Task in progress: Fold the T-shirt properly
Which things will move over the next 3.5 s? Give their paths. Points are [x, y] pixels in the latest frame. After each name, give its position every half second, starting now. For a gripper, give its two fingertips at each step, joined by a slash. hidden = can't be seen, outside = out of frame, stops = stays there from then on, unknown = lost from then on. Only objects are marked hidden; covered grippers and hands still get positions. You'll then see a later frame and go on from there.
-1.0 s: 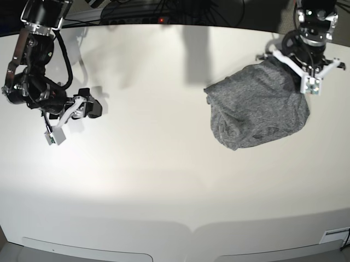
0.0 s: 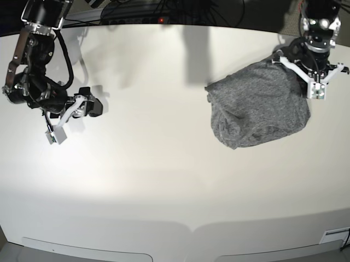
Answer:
grey T-shirt: [258, 103] [255, 104] [232, 109] stops
robot's left gripper: [300, 95]/[299, 95] [285, 112]/[284, 112] [264, 129]/[263, 129] [282, 117]/[282, 117] [273, 50]/[272, 50] [283, 6]/[283, 6] outside [262, 1]/[262, 1]
robot's right gripper: [101, 120]/[86, 124] [101, 119]/[86, 123] [101, 119]/[86, 123] [89, 122]/[80, 124] [48, 73]/[48, 73] [67, 7]/[66, 7] outside outside

